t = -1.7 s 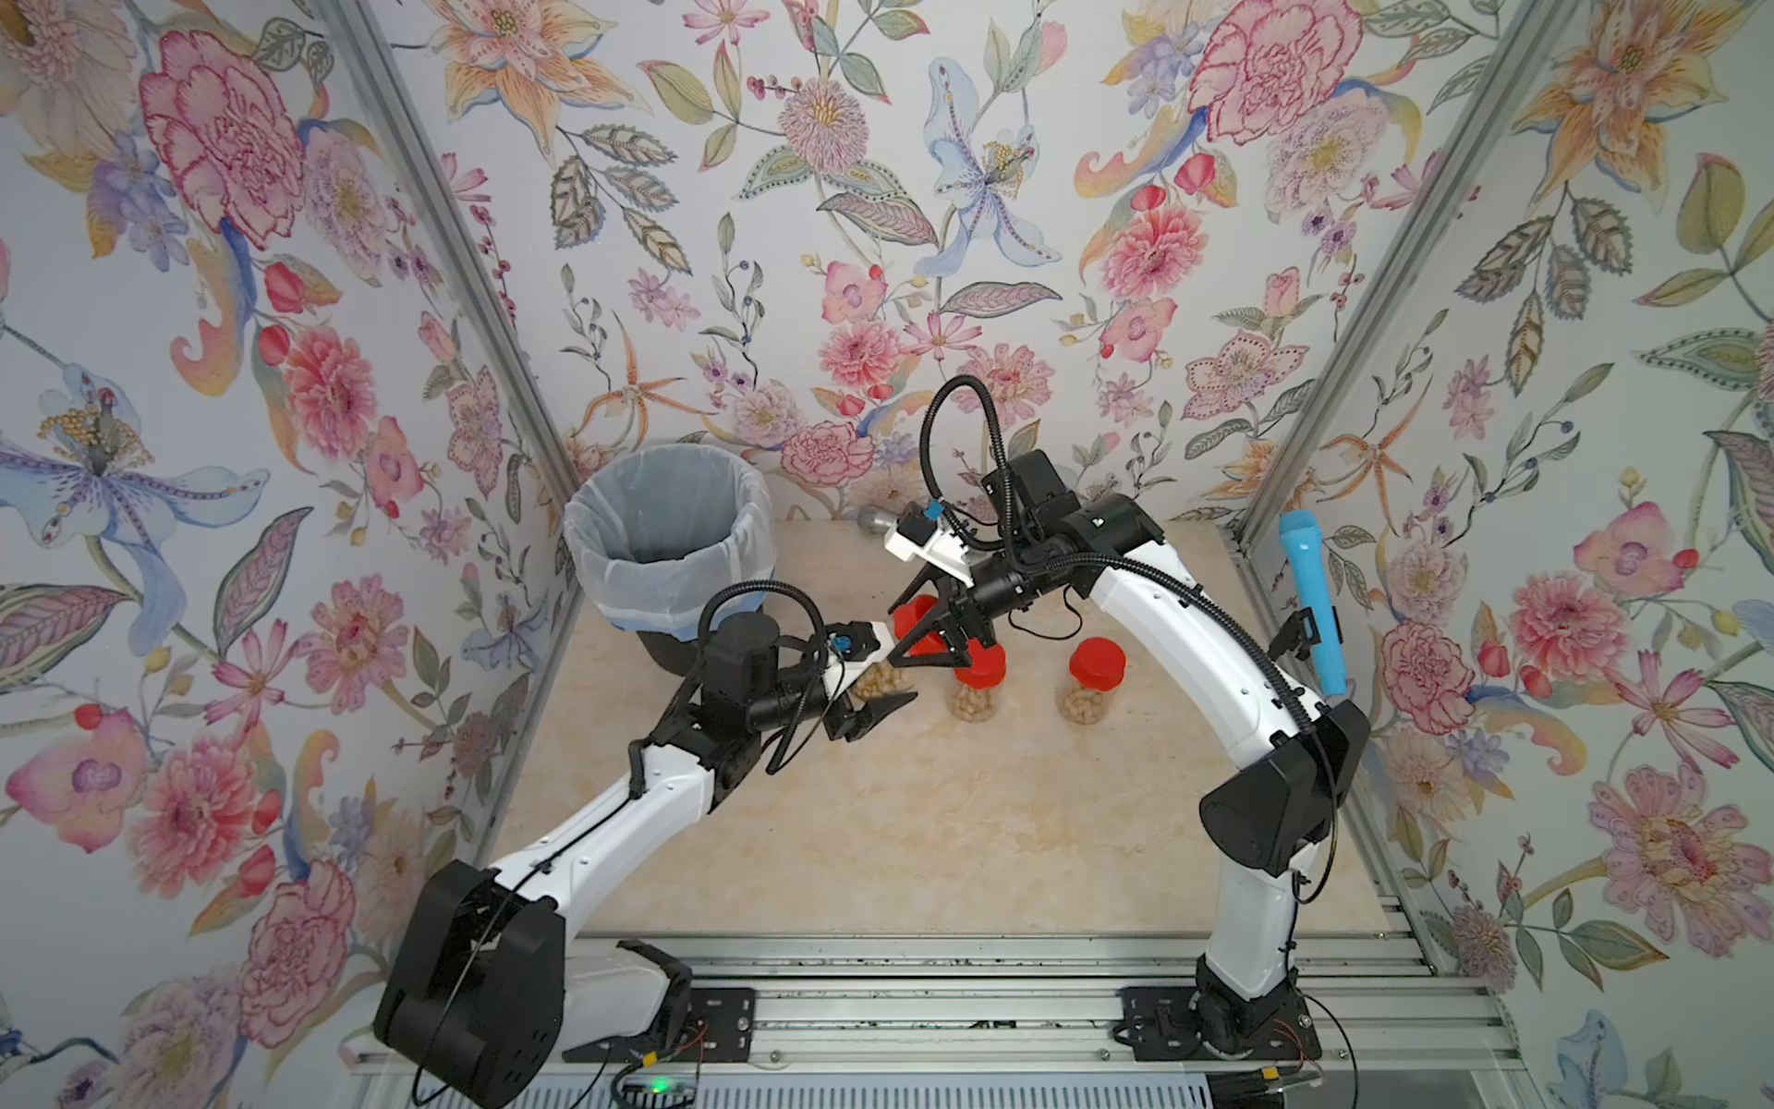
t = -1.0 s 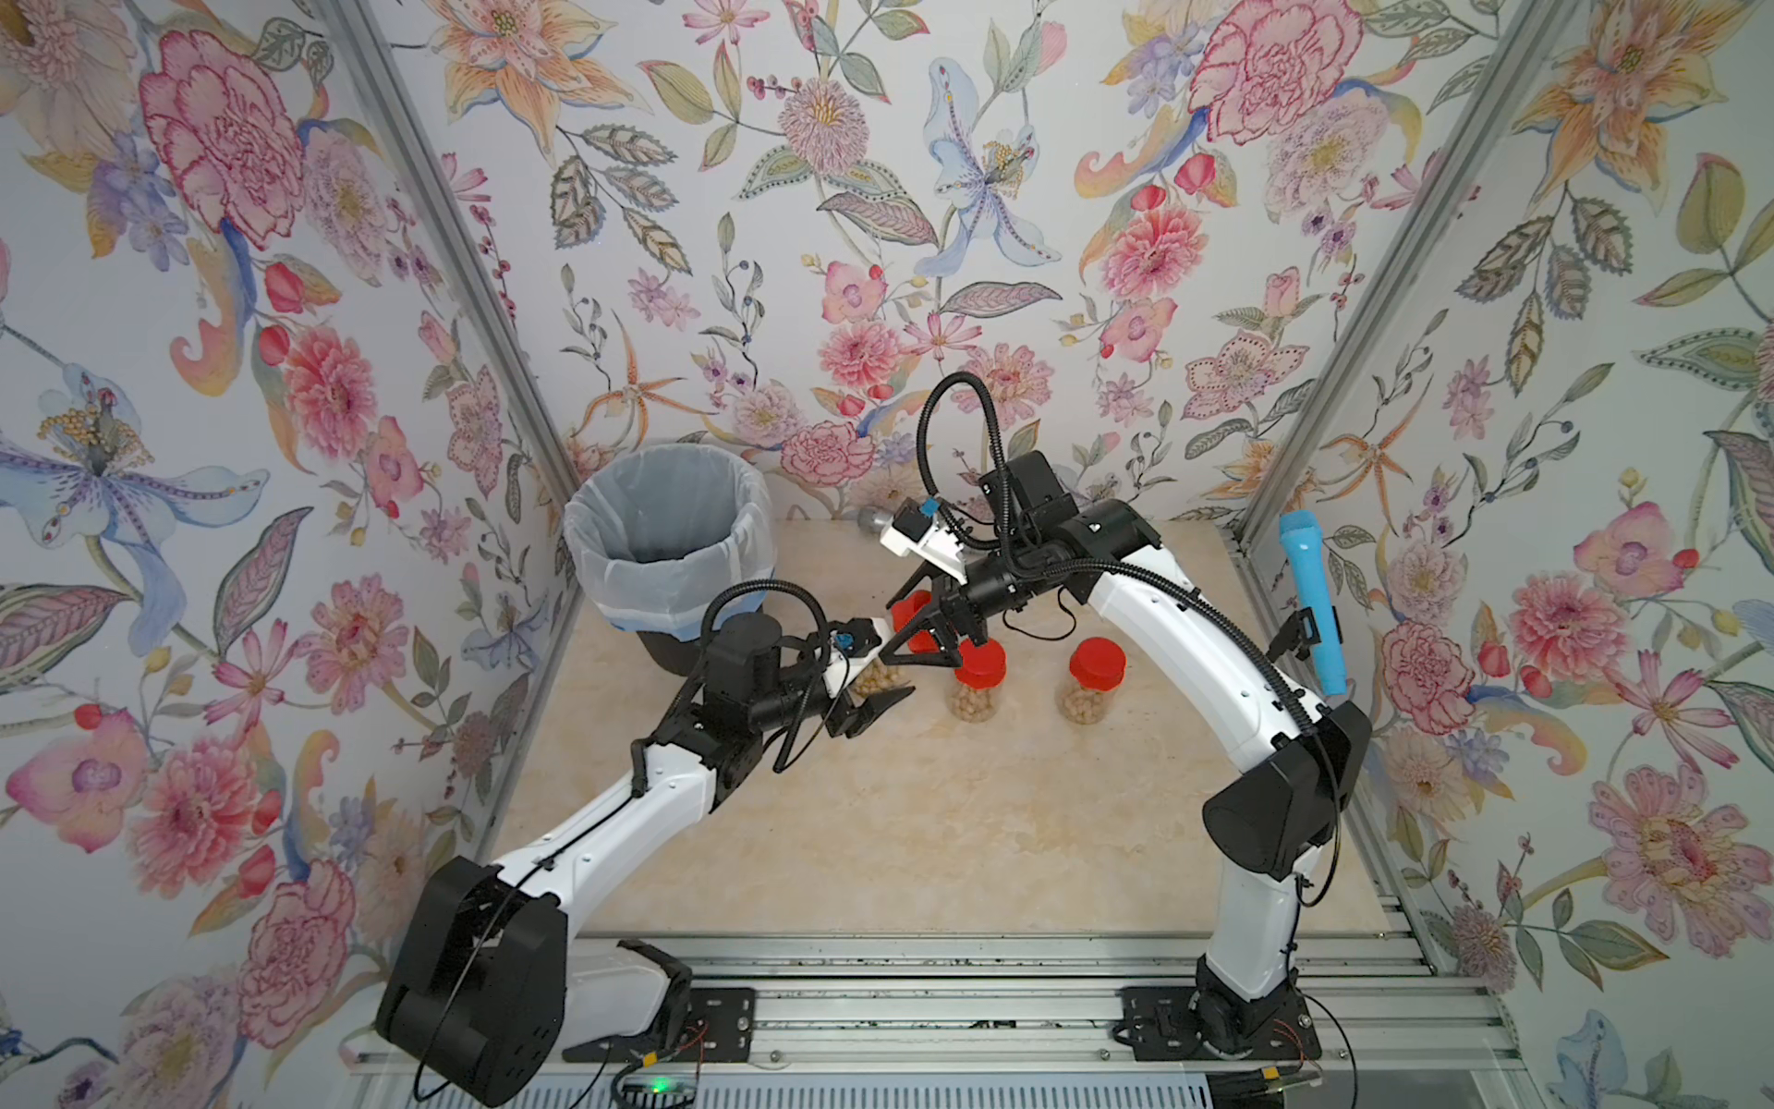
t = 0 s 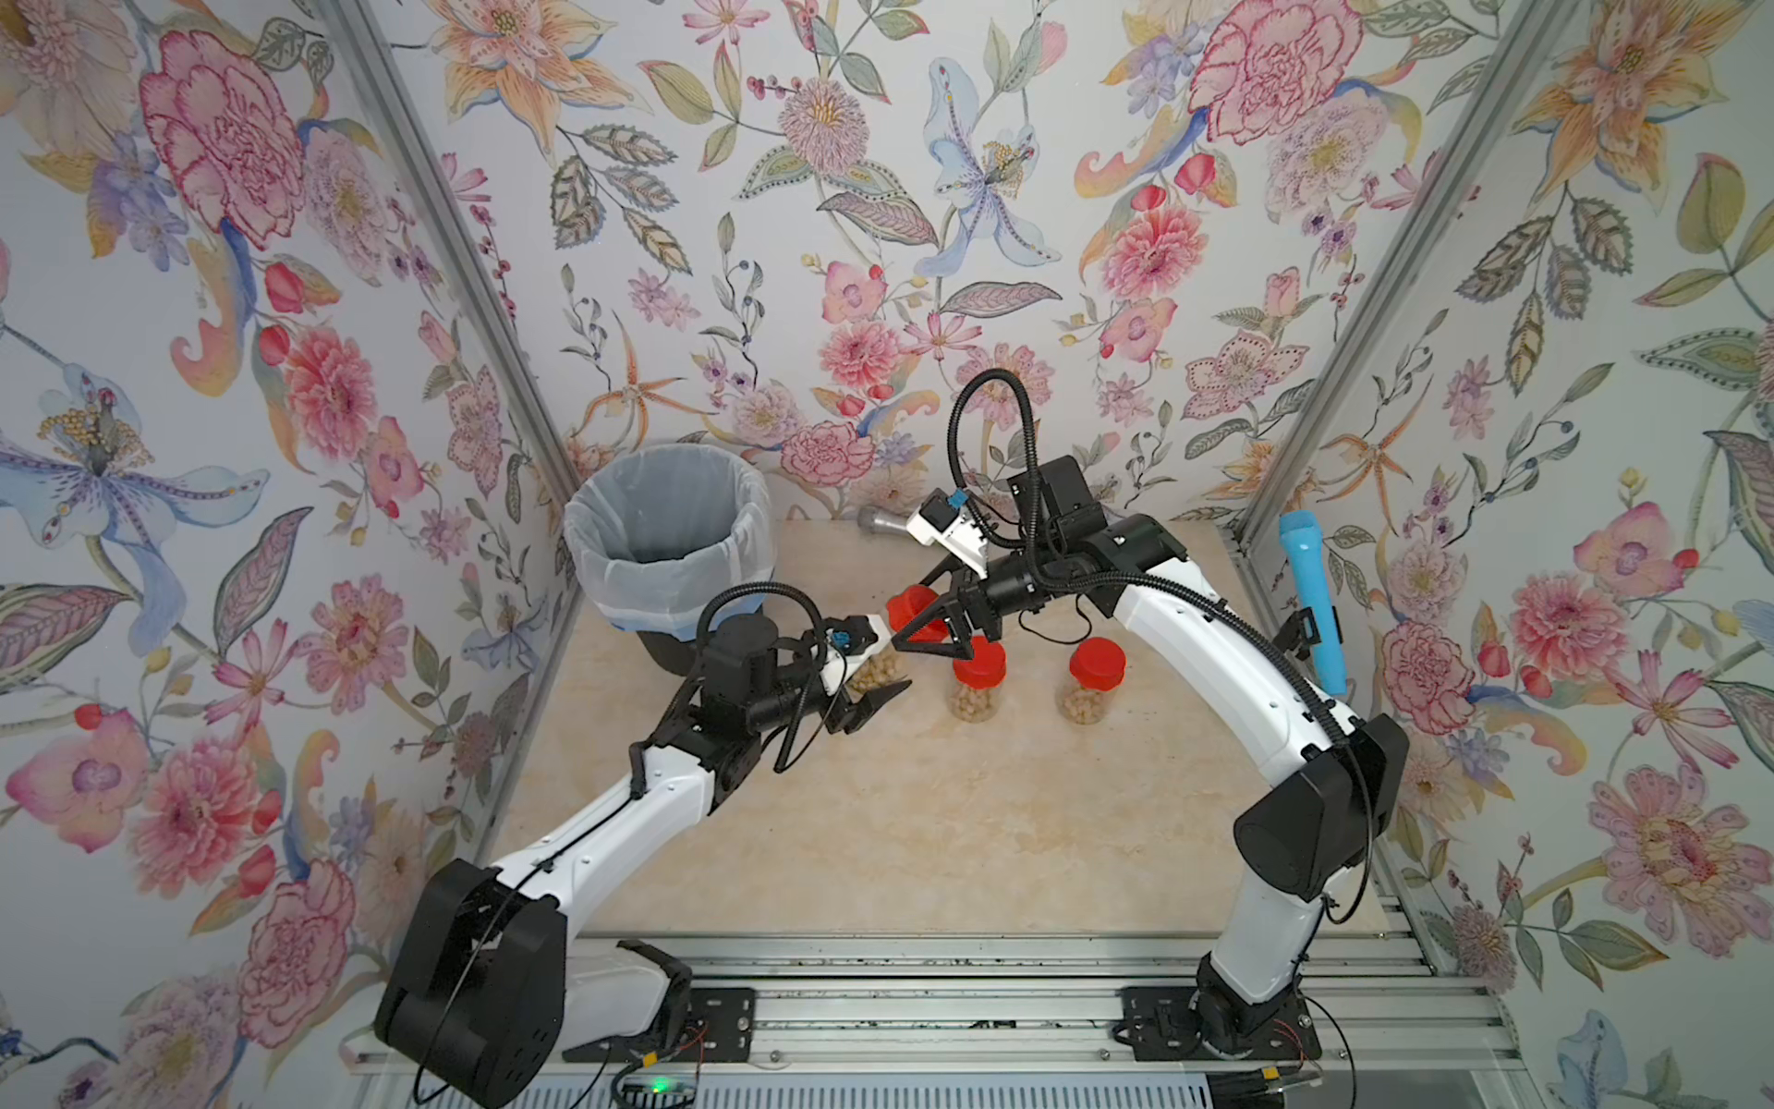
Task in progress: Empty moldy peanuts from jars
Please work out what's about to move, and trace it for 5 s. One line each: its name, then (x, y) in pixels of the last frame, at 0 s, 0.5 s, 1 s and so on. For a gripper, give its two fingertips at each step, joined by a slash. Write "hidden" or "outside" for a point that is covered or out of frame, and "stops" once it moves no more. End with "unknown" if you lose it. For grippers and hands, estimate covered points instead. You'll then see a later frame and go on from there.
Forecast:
robot's right gripper: (895, 642)/(907, 603) (898, 628)/(911, 592) (900, 611)/(916, 575) (935, 541)/(967, 540) (915, 570)/(954, 591) (900, 586)/(943, 606) (892, 588)/(936, 608) (888, 590)/(931, 606) (879, 603)/(922, 616) (883, 605)/(919, 613) (887, 604)/(912, 603)

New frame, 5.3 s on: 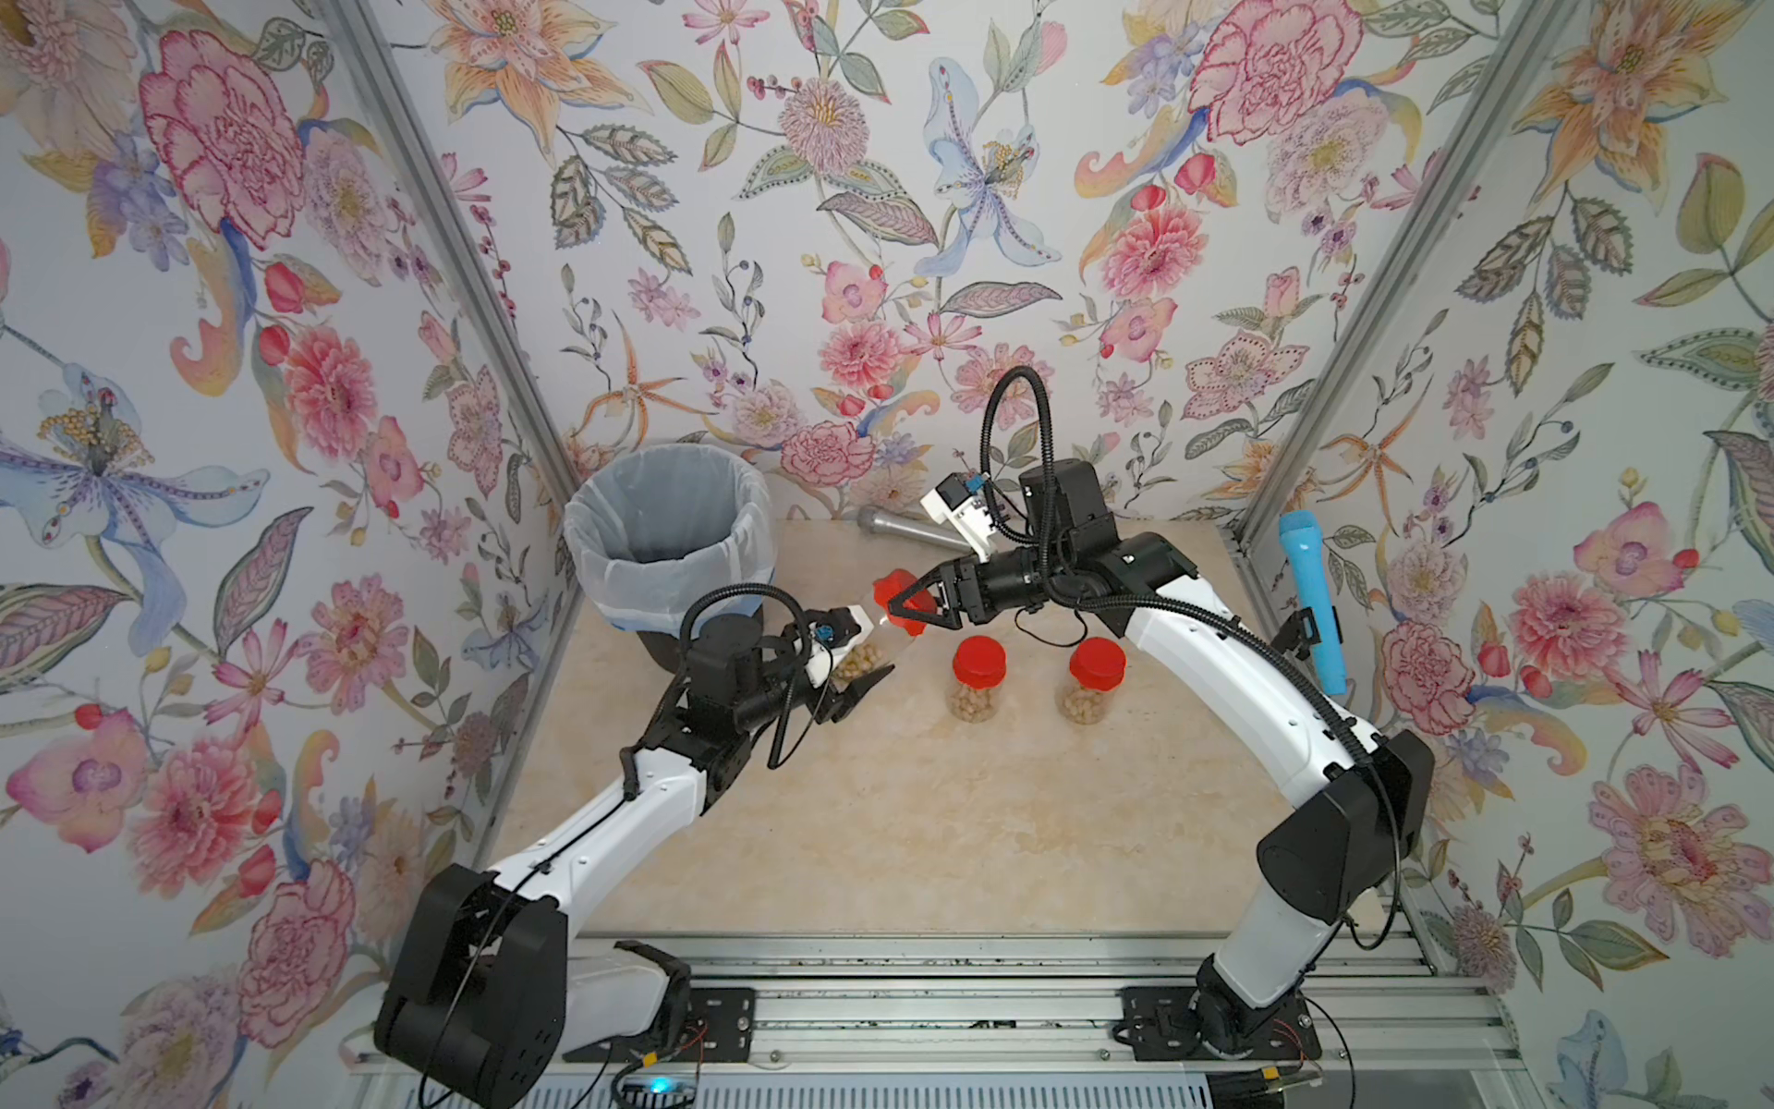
clear peanut jar: (870, 643) (876, 643) (882, 643) (882, 647) (882, 648) (882, 646) (879, 627) (872, 604) (862, 579) (848, 553) (827, 506)
red lid: (904, 602) (909, 602) (915, 599) (915, 592) (954, 598) (1028, 613) (1135, 728) (1153, 764) stops
robot's left gripper: (863, 621)/(893, 669) (868, 620)/(897, 669) (874, 620)/(901, 670) (878, 632)/(902, 684) (877, 636)/(900, 688) (869, 637)/(894, 687) (863, 613)/(891, 662) (851, 601)/(883, 648) (838, 577)/(872, 622) (822, 555)/(858, 598) (785, 519)/(824, 559)
robot's right gripper: (889, 608)/(909, 597) (898, 610)/(912, 593) (909, 611)/(916, 592) (911, 607)/(911, 587) (916, 581)/(928, 564) (1011, 613)/(1040, 609) (1127, 719)/(1161, 744) (1140, 762)/(1175, 794) (1137, 757)/(1177, 789) (1127, 750)/(1177, 783) (1134, 729)/(1191, 764)

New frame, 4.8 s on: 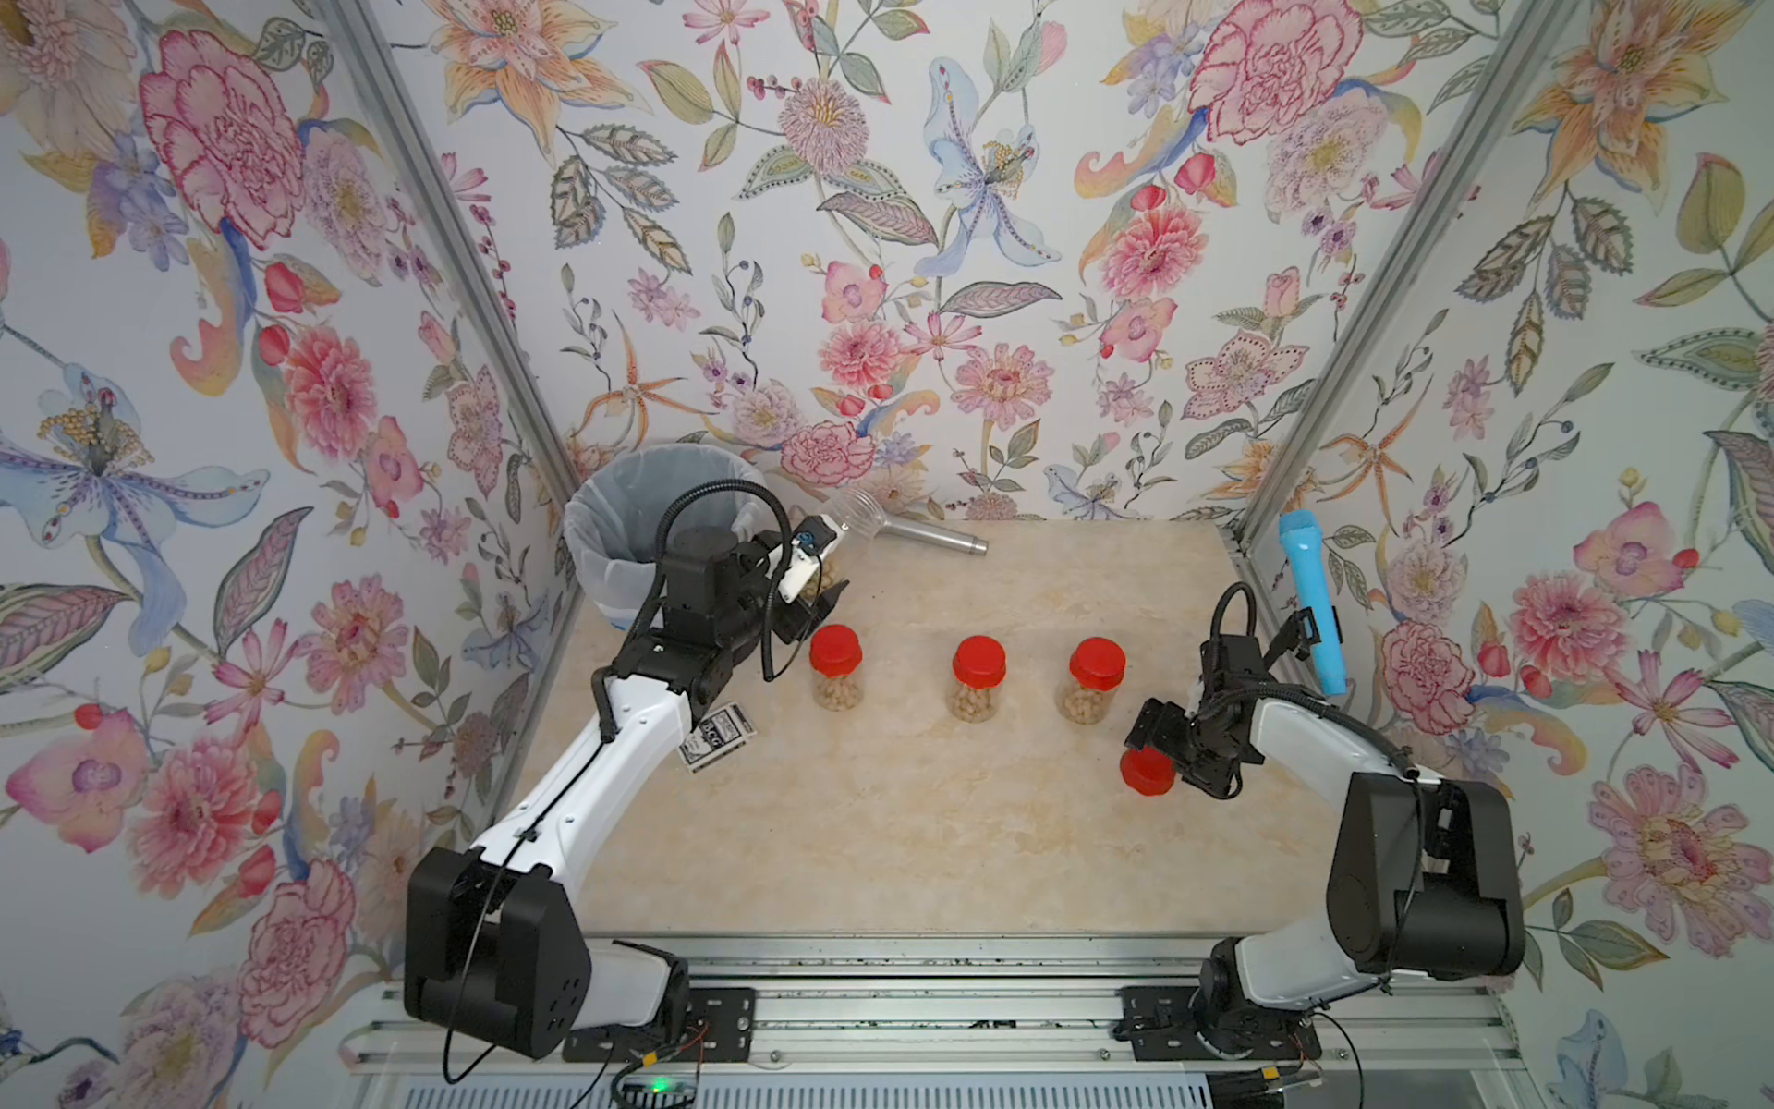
clear peanut jar: (840, 538) (807, 457) (696, 444) (644, 466) (637, 481) (635, 499) (638, 496) (632, 499) (635, 499) (638, 491) (848, 469)
robot's left gripper: (804, 540)/(843, 582) (746, 469)/(788, 508) (623, 459)/(666, 501) (581, 466)/(610, 516) (583, 477)/(600, 529) (590, 482)/(601, 535) (594, 463)/(602, 518) (591, 474)/(597, 532) (600, 477)/(605, 535) (599, 471)/(608, 528) (758, 442)/(785, 493)
robot's right gripper: (1128, 743)/(1183, 778) (1142, 714)/(1201, 746) (1145, 703)/(1205, 729) (1140, 693)/(1199, 719) (1140, 688)/(1198, 713) (1138, 688)/(1195, 713) (1132, 691)/(1186, 715) (1131, 686)/(1182, 711) (1124, 683)/(1172, 708) (1127, 674)/(1175, 698) (1127, 643)/(1175, 662)

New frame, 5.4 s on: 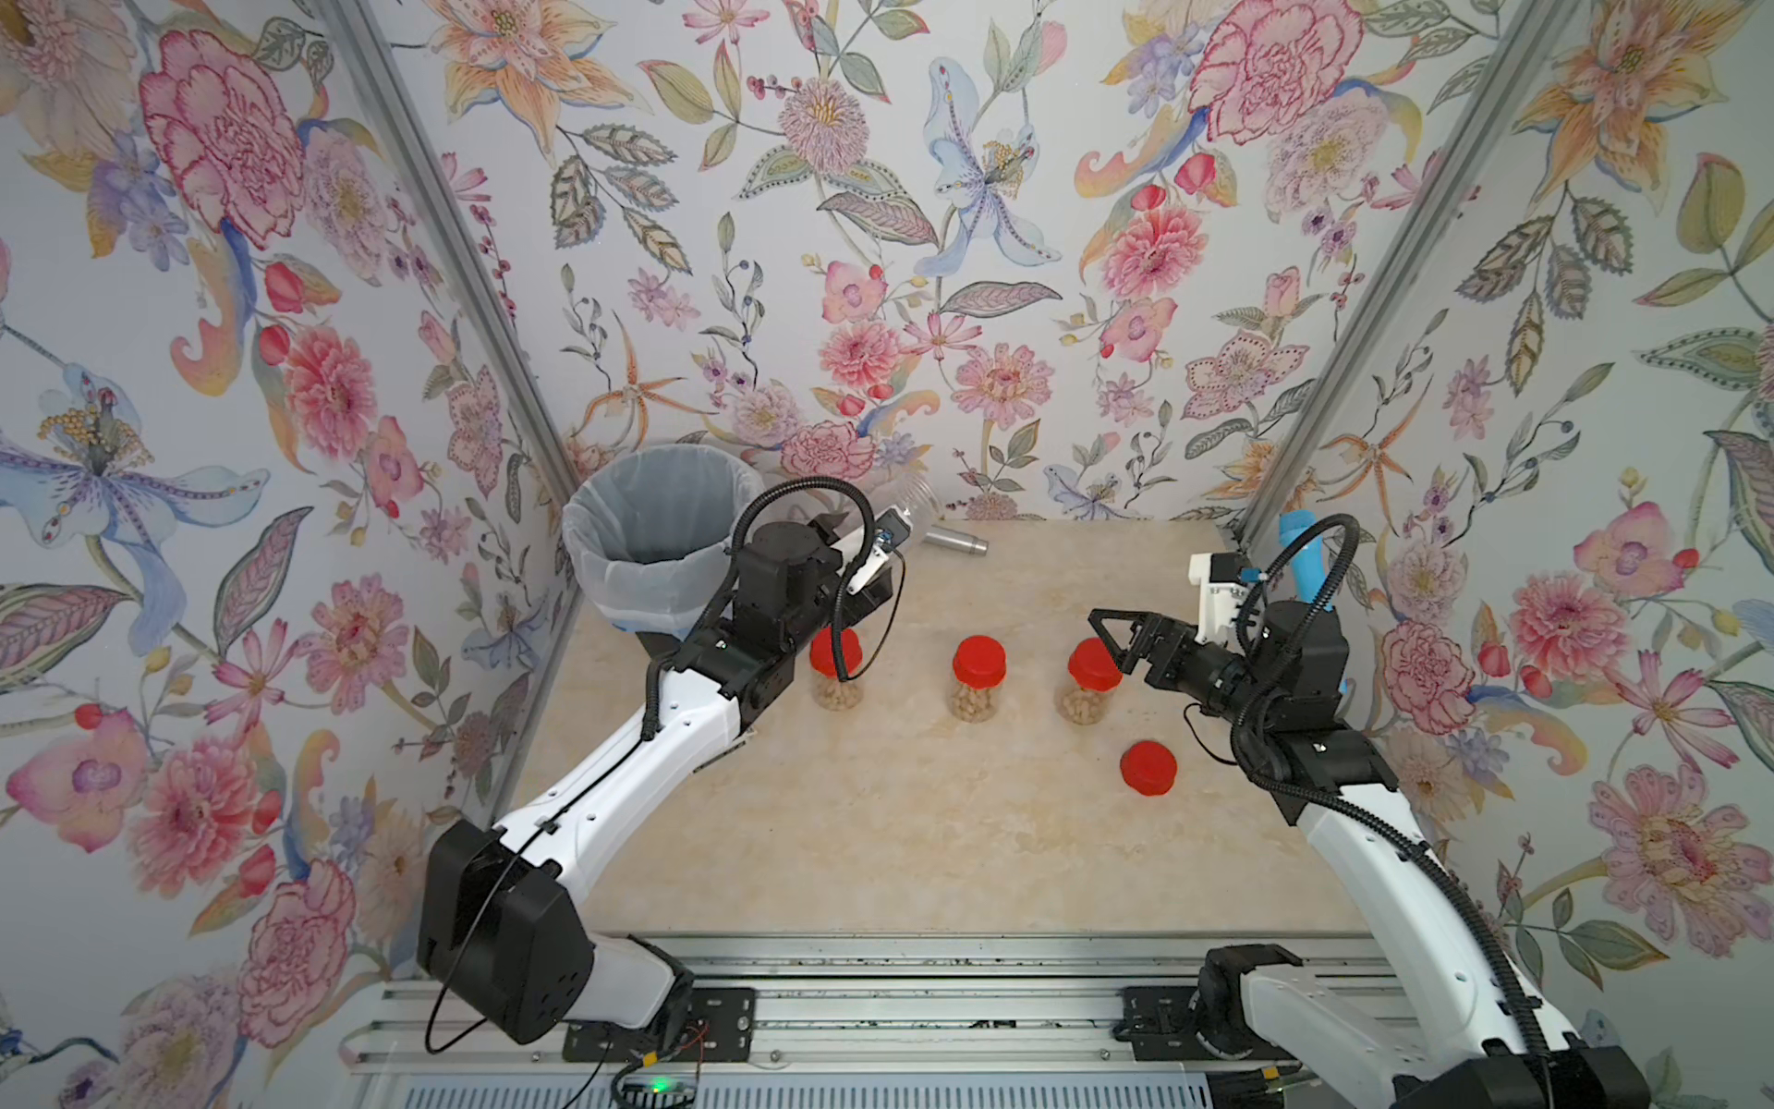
clear peanut jar: (892, 532) (921, 579) (921, 592) (923, 603) (923, 609) (923, 610) (932, 613) (997, 598) (1105, 571) (1121, 573) (1125, 583)
robot's left gripper: (849, 517)/(888, 562) (886, 580)/(924, 624) (891, 586)/(930, 630) (896, 590)/(935, 634) (899, 595)/(937, 639) (900, 597)/(938, 640) (902, 594)/(948, 648) (904, 595)/(953, 658) (882, 605)/(934, 664) (865, 601)/(921, 659) (857, 596)/(915, 651)
robot's right gripper: (1093, 615)/(1133, 626) (1002, 589)/(1038, 591) (949, 575)/(989, 568) (921, 569)/(961, 562) (907, 568)/(942, 562) (911, 566)/(940, 559) (911, 564)/(941, 556) (973, 540)/(1007, 534) (1104, 529)/(1141, 531) (1105, 536)/(1139, 536) (1117, 540)/(1150, 540)

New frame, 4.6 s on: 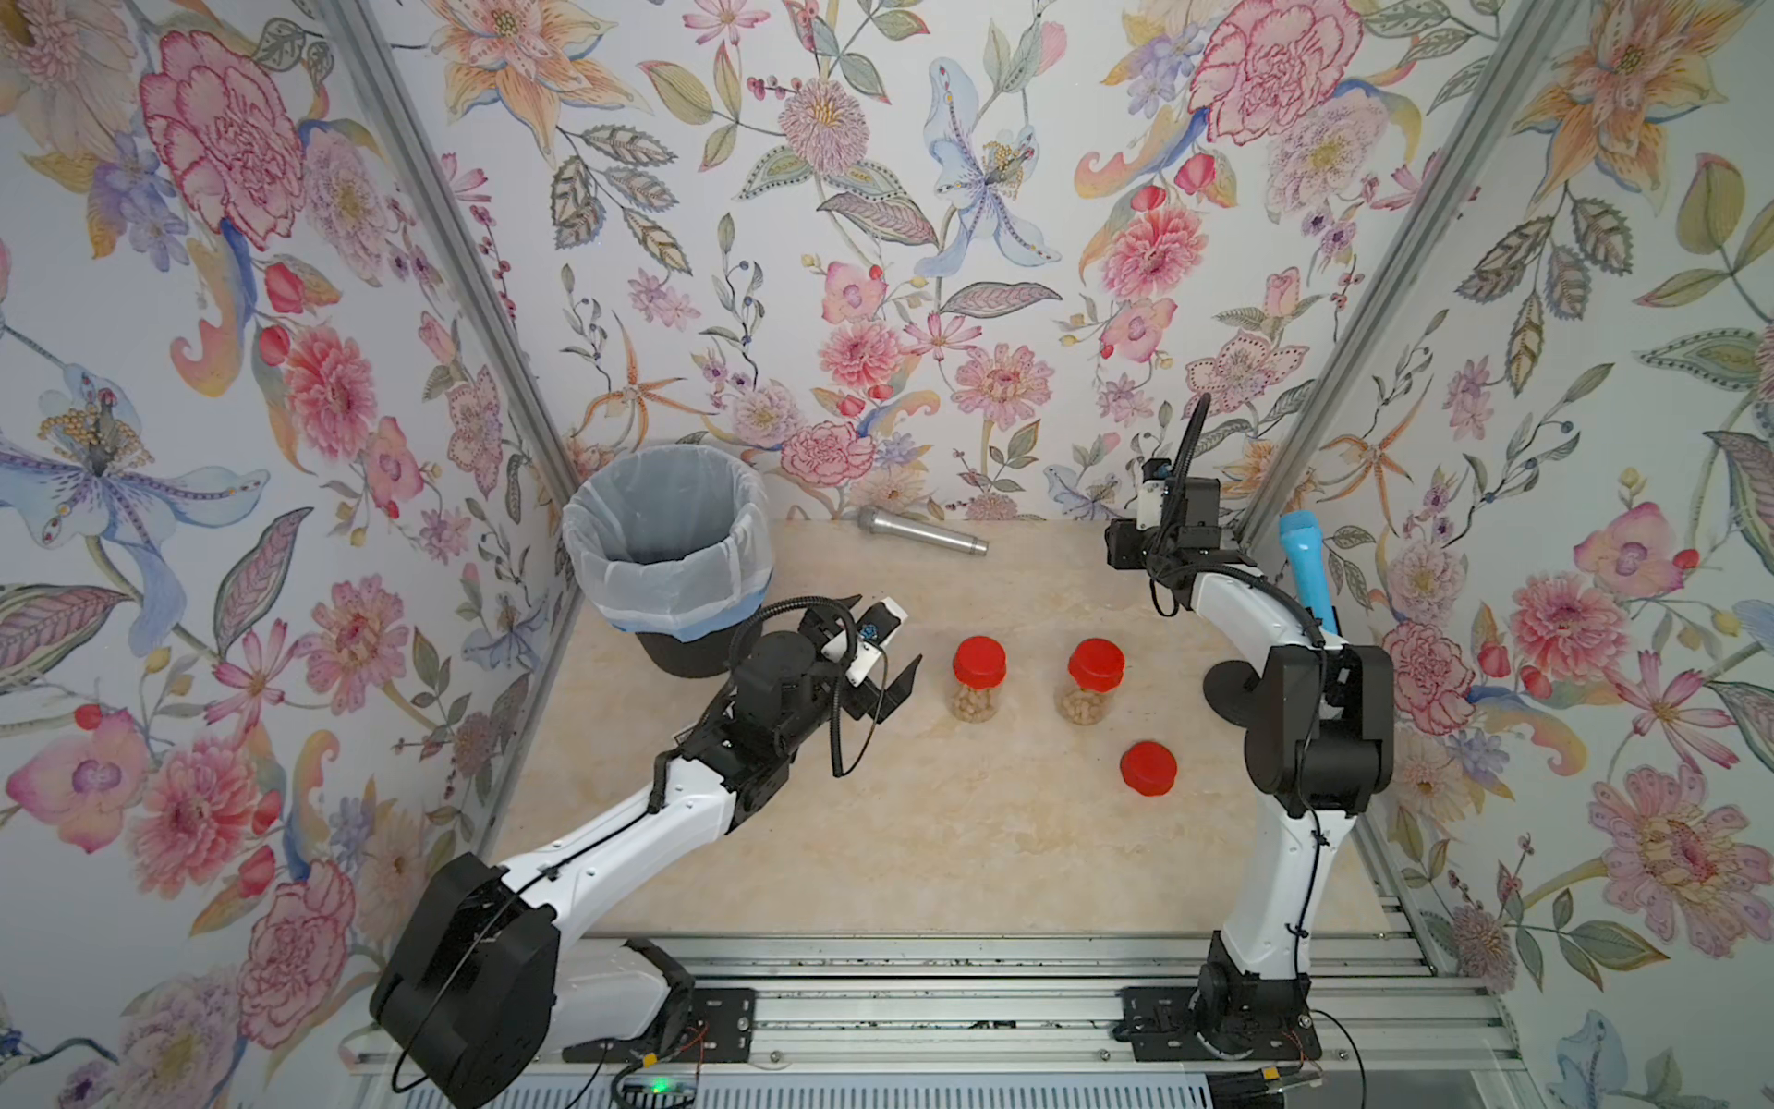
robot's left gripper: (862, 600)/(919, 657) (857, 594)/(916, 649) (854, 581)/(916, 632) (849, 577)/(914, 623) (848, 576)/(915, 619) (844, 581)/(911, 621) (855, 581)/(920, 615) (853, 597)/(918, 628) (848, 587)/(919, 612) (841, 610)/(910, 637) (850, 604)/(919, 635)
robot's right gripper: (1108, 532)/(1142, 532) (1119, 539)/(1152, 540) (1118, 541)/(1155, 542) (1113, 545)/(1164, 548) (1121, 528)/(1179, 530) (1079, 545)/(1146, 542) (1070, 629)/(1136, 629) (1069, 674)/(1134, 678) (1059, 684)/(1120, 689) (1056, 681)/(1110, 686) (1059, 676)/(1105, 679)

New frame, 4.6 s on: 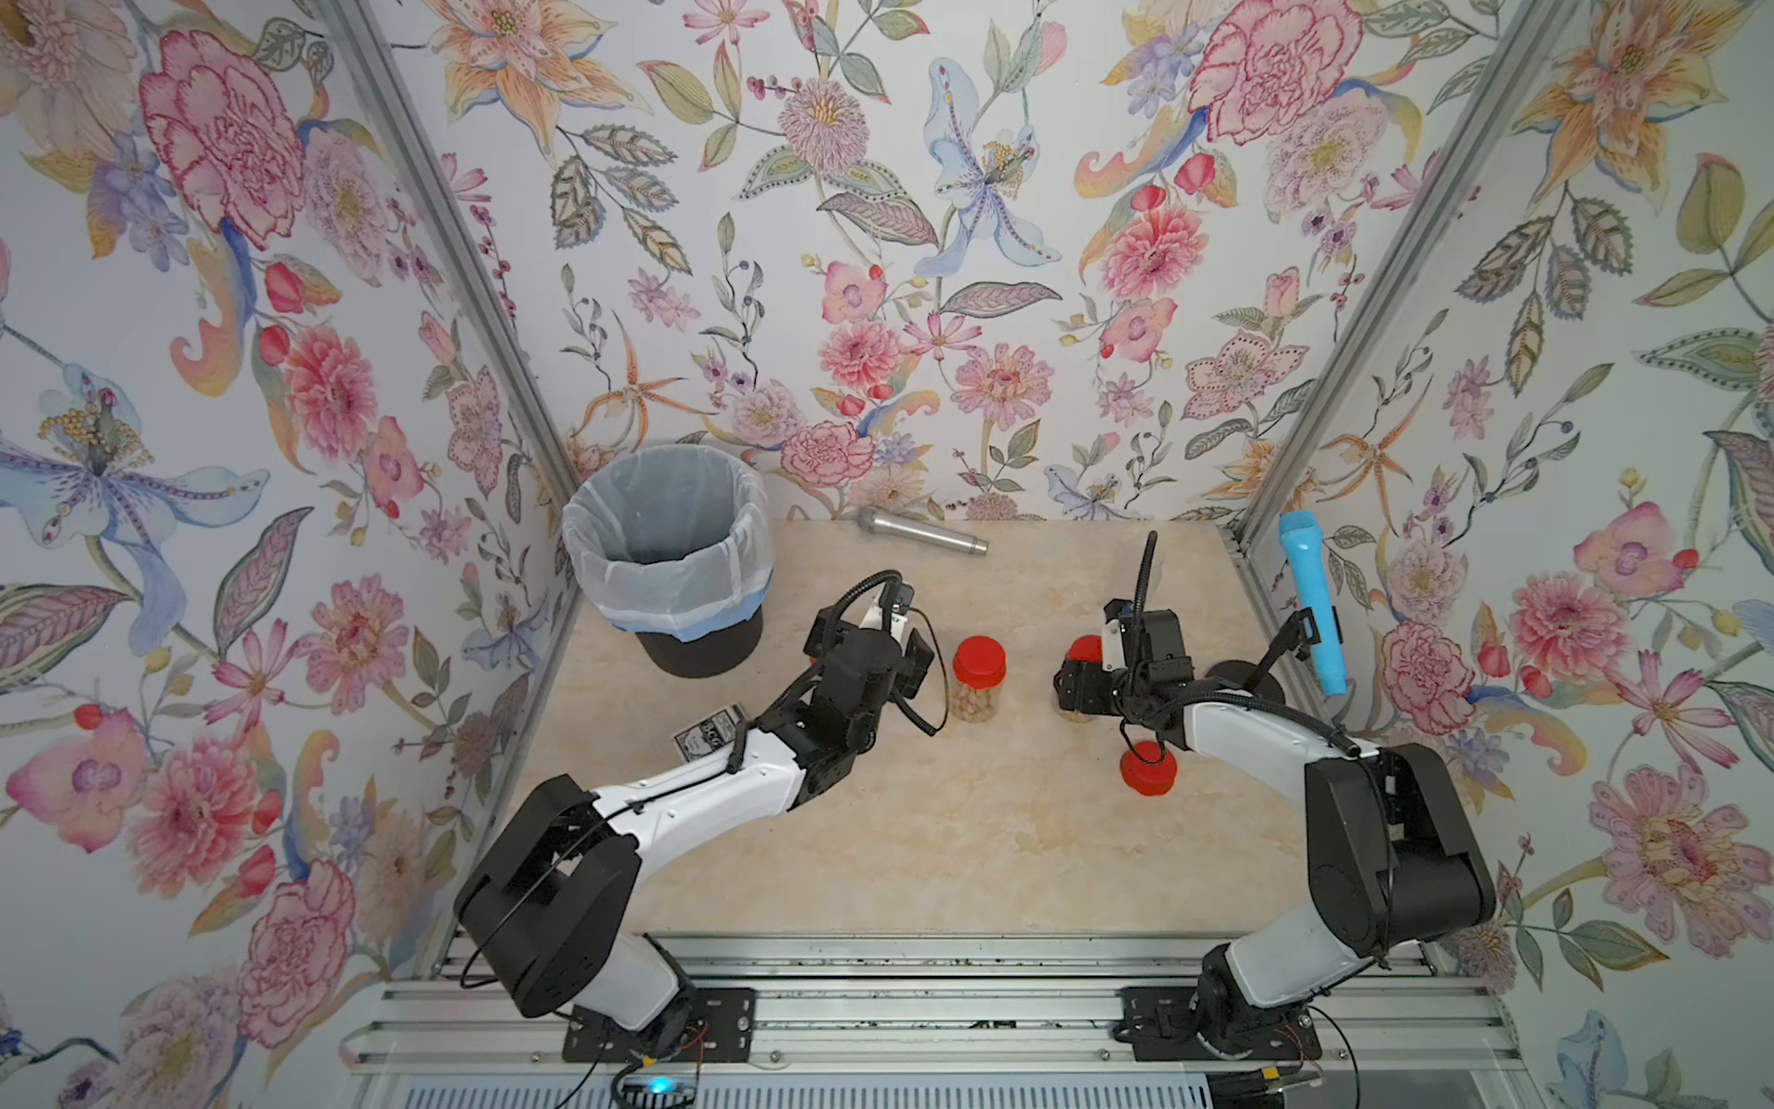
peanut jar with red lid: (1087, 679) (1087, 675) (1087, 671) (1076, 663) (1049, 652) (1022, 640) (1007, 637) (1002, 638) (1000, 635) (998, 630) (985, 620)
robot's left gripper: (842, 605)/(911, 632) (853, 608)/(920, 640) (877, 620)/(940, 664) (900, 618)/(958, 671) (956, 614)/(1000, 685) (970, 617)/(1010, 690) (971, 614)/(1012, 685) (969, 611)/(1011, 680) (961, 600)/(1006, 663) (965, 606)/(1001, 657) (958, 602)/(995, 651)
robot's right gripper: (1056, 681)/(1108, 686) (1059, 676)/(1105, 679) (1057, 674)/(1103, 677) (1067, 660)/(1114, 663) (1054, 628)/(1095, 631) (990, 632)/(1028, 627) (979, 639)/(1017, 633) stops

